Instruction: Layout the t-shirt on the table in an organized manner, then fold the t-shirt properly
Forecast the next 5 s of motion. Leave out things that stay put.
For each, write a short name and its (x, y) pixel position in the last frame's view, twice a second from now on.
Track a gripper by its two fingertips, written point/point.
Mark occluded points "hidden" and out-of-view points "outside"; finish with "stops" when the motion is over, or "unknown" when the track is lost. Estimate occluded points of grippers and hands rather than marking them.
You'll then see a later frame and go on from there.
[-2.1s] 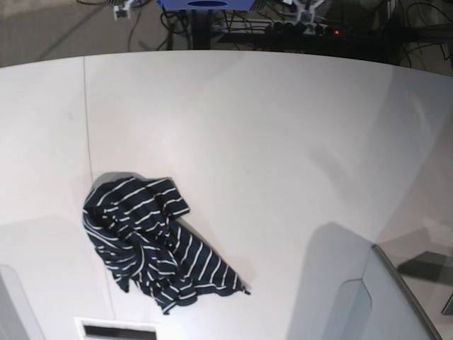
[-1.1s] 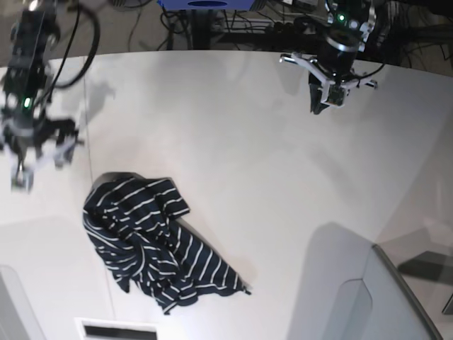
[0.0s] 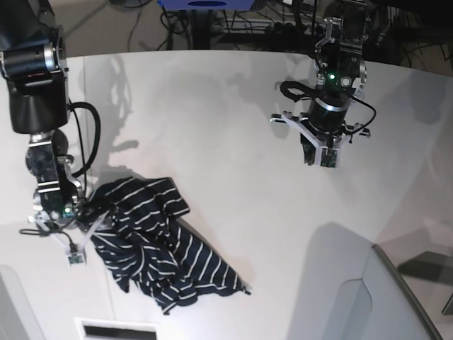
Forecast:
navy striped t-shirt: (152, 244) (153, 244) (151, 244) (147, 235) (146, 233) (146, 232) (146, 232) (145, 230) (142, 225) (140, 220) (137, 215)
robot's left gripper: (309, 160)/(308, 160) (307, 155)/(306, 155) (298, 162)/(290, 161) (214, 208)/(190, 194) (195, 208)/(171, 204) (181, 192)/(151, 185) (166, 202)/(138, 197) (175, 184)/(174, 184) (180, 227)/(176, 225) (176, 220)/(164, 213) (258, 191)/(245, 186)
robot's right gripper: (101, 229)/(68, 232) (94, 234)/(93, 234) (94, 261)/(93, 261) (97, 250)/(95, 250) (88, 247)/(87, 247) (91, 241)/(90, 241) (91, 241)/(90, 241) (90, 239)/(88, 239) (94, 204)/(93, 204) (96, 169)/(95, 170) (92, 178)/(58, 178)

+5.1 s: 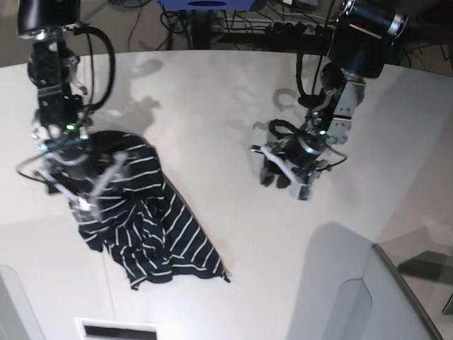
navy striped t-shirt: (137, 214) (133, 212) (133, 212) (130, 215) (126, 217) (125, 218) (124, 219) (130, 210) (141, 194) (158, 185) (185, 186)
robot's left gripper: (274, 185)/(261, 182) (296, 186)/(294, 186) (294, 181)/(293, 181) (294, 176)/(293, 176) (292, 176)/(291, 176) (255, 198)/(254, 198) (185, 246)/(185, 245) (165, 225)/(164, 224) (171, 200)/(171, 199) (227, 160)/(226, 160) (257, 182)/(256, 182)
robot's right gripper: (116, 188)/(81, 193) (163, 200)/(131, 214) (148, 220)/(146, 221) (99, 290)/(97, 290) (62, 303)/(23, 305) (125, 236)/(113, 238) (143, 203)/(141, 204) (162, 170)/(160, 171) (153, 152)/(151, 153) (184, 200)/(182, 201) (193, 184)/(191, 185)

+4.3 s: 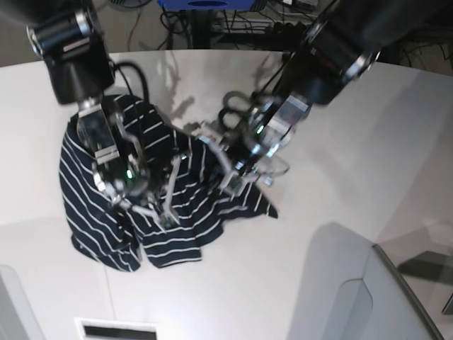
navy striped t-shirt: (147, 185) (174, 186) (185, 186) (185, 186) (186, 186) (186, 186) (186, 186) (188, 185) (189, 181) stops
robot's left gripper: (213, 177)/(213, 176) (265, 177)/(265, 177) (260, 197)/(259, 197) (341, 176)/(341, 176) (390, 157)/(389, 157) (381, 153)/(381, 153) (379, 148)/(378, 148) stops
robot's right gripper: (174, 185)/(172, 186) (197, 189)/(195, 191) (181, 206)/(179, 207) (122, 200)/(118, 201) (128, 186)/(94, 192) (132, 232)/(101, 236) (131, 230)/(111, 234) (116, 246)/(114, 247) (64, 227)/(62, 226) (60, 203)/(29, 196) (131, 227)/(100, 233)

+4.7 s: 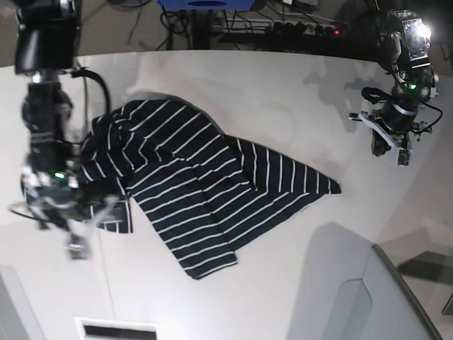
navy striped t-shirt: (187, 180) (186, 180) (186, 180) (185, 180) (183, 180) (177, 178) (170, 176) (167, 176) (161, 178) stops
robot's right gripper: (104, 227)/(68, 228) (132, 224)/(103, 230) (131, 218)/(110, 221) (122, 245)/(121, 245) (74, 279)/(72, 279) outside outside outside outside (48, 214)/(12, 213) (142, 123)/(106, 137)

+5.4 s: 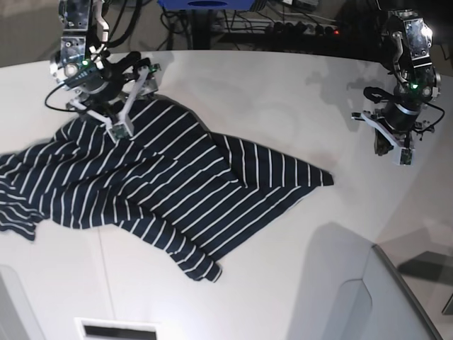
navy striped t-shirt: (157, 179) (156, 178) (154, 172) (154, 172) (154, 172) (164, 172) (172, 168) (179, 164) (183, 163) (197, 164) (209, 164)
robot's left gripper: (378, 149)/(378, 149) (378, 149)/(378, 149) (377, 154)/(376, 154) (313, 192)/(287, 184) (288, 170)/(287, 170) (317, 157)/(316, 156) (342, 129)/(341, 129) (342, 179)/(341, 179) (301, 177)/(299, 176) (320, 173)/(318, 172) (319, 174)/(317, 173)
robot's right gripper: (155, 104)/(121, 116) (136, 108)/(135, 108) (91, 90)/(91, 90) (73, 120)/(44, 112) (64, 138)/(43, 123) (108, 132)/(82, 125) (61, 141)/(34, 132) (35, 165)/(14, 150) (45, 175)/(30, 160) (51, 200)/(50, 199) (185, 230)/(184, 230)

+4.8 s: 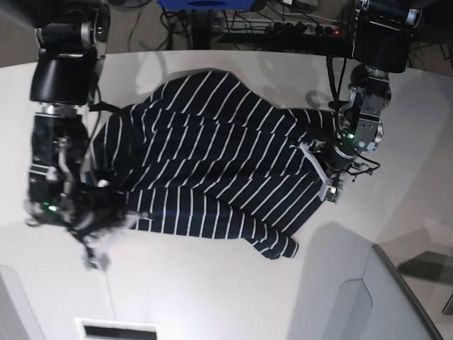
navy striped t-shirt: (207, 164) (211, 165) (214, 165) (214, 165) (215, 165) (216, 166) (217, 169) (217, 169) (218, 170) (216, 169) (212, 166)
robot's left gripper: (317, 175)/(315, 175) (318, 169)/(316, 168) (324, 168)/(322, 167) (325, 167)/(323, 166) (325, 167)/(323, 166) (327, 162)/(325, 161) (327, 160)/(325, 159) (328, 160)/(326, 159) (326, 160)/(324, 159) (327, 158)/(325, 157) (338, 148)/(336, 148)
robot's right gripper: (127, 223)/(126, 223) (236, 208)/(221, 217) (164, 210)/(127, 212) (143, 216)/(109, 208) (144, 207)/(137, 206) (139, 278)/(138, 278) (201, 298)/(198, 298) (174, 296)/(146, 300) (131, 217)/(104, 213) (126, 205)/(126, 205) (84, 196)/(84, 196)

